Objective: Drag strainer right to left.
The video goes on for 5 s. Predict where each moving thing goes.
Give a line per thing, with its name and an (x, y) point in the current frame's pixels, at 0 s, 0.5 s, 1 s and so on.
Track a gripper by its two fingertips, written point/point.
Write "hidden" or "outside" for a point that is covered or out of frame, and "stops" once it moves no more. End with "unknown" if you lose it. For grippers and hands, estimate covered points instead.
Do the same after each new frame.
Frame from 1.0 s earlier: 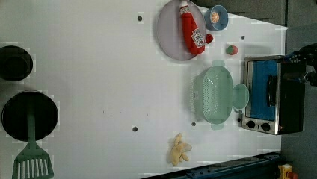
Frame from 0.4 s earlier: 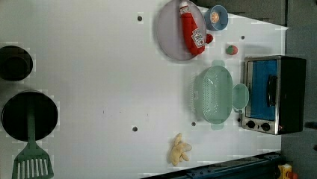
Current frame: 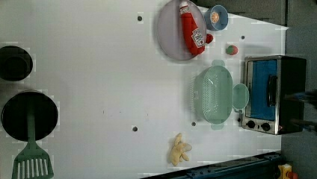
green oval strainer: (213, 95) (213, 95) (211, 95) (208, 95) (204, 96) (195, 95) (174, 95) (160, 98) (148, 99) (135, 99) (125, 100)
black two-finger gripper: (284, 97)/(290, 121) (221, 100)/(229, 120) (203, 93)/(208, 113) (191, 86)/(194, 107) (185, 87)/(187, 108) (177, 86)/(179, 108) (158, 86)/(160, 111) (144, 87)/(146, 112) (129, 86)/(131, 111) (114, 85)/(116, 111) (104, 86)/(106, 113)

